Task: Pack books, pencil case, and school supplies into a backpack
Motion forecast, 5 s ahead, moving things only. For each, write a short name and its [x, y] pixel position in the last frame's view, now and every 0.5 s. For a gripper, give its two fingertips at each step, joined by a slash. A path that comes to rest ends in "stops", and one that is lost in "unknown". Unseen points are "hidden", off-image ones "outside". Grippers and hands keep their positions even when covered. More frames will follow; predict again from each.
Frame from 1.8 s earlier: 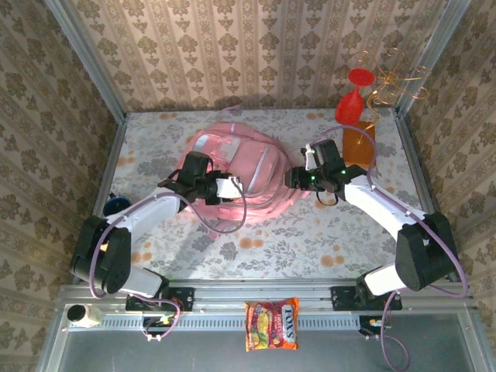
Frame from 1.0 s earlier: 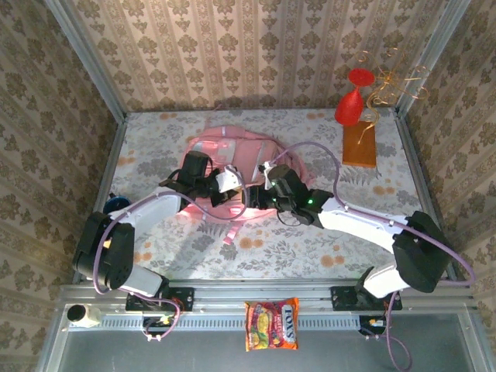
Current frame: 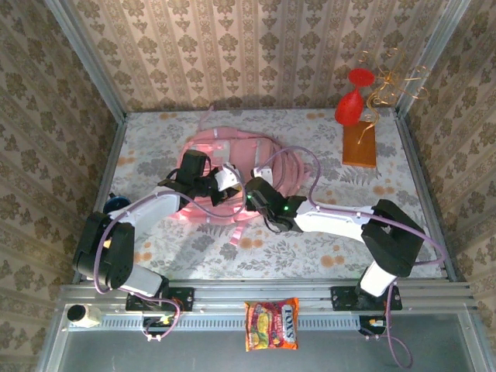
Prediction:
left gripper: [237, 185]/[239, 189] [236, 185]/[237, 189] [235, 186]/[236, 190] [233, 186]/[235, 190] [232, 187]/[233, 191] [231, 187]/[232, 191] [230, 188]/[231, 192] [232, 185]/[233, 194] [237, 180]/[237, 197] [238, 176]/[237, 200] [226, 169]/[232, 196]
right gripper: [245, 198]/[246, 203] [250, 196]/[251, 201] [257, 193]/[258, 197] [265, 189]/[266, 193] [272, 185]/[274, 190] [270, 185]/[272, 190] [268, 185]/[269, 189] [269, 182]/[270, 186] [272, 177]/[273, 181] [277, 172]/[277, 176] [280, 177]/[281, 182]

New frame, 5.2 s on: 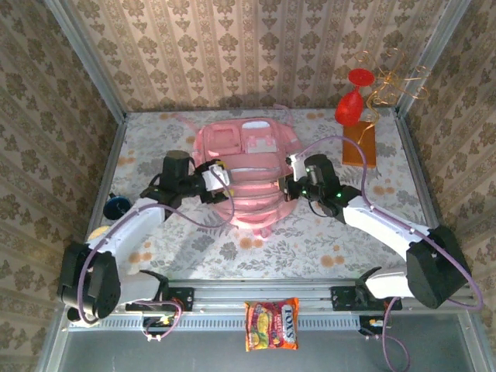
pink backpack: [248, 171] [250, 171] [246, 171] [245, 171] [243, 171] [236, 175] stops
left gripper: [222, 164]/[233, 193] [260, 164]/[259, 188] [243, 179]/[244, 183] [244, 180]/[245, 184] [242, 179]/[243, 183] [232, 181]/[232, 186] [233, 167]/[238, 198] [181, 160]/[181, 178] [182, 171]/[181, 188] [182, 180]/[182, 197] [182, 178]/[182, 195]
right gripper: [278, 182]/[279, 187] [280, 182]/[281, 187] [289, 181]/[290, 185] [262, 198]/[264, 202] [267, 191]/[269, 195] [277, 171]/[277, 176] [287, 177]/[288, 182] [329, 171]/[328, 187] [333, 173]/[331, 189] [336, 175]/[334, 191] [332, 174]/[329, 191]

